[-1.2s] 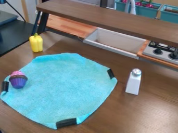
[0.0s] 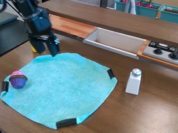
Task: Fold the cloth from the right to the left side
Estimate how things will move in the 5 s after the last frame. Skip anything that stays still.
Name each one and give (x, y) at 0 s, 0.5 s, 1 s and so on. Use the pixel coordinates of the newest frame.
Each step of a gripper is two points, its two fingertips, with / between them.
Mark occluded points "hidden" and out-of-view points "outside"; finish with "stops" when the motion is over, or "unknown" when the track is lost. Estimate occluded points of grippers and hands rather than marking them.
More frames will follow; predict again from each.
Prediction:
turquoise cloth: (59, 88) (59, 88) (59, 88) (59, 88) (59, 88) (59, 88) (58, 88) (58, 88) (56, 88) (50, 89) (44, 89)
black robot gripper: (40, 54)/(54, 56) (65, 62)/(81, 65) (86, 67)/(104, 70) (99, 69)/(116, 72) (101, 70)/(116, 74) (102, 74)/(113, 76) (104, 77)/(110, 78) (103, 75)/(107, 76) (100, 71)/(103, 72) (80, 63)/(83, 64) (60, 56)/(63, 56)

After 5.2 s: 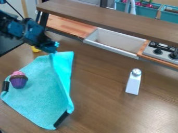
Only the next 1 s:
turquoise cloth: (42, 89) (34, 88) (28, 87)
black robot gripper: (52, 53)/(55, 53) (28, 57)/(31, 57) (8, 63)/(11, 62)

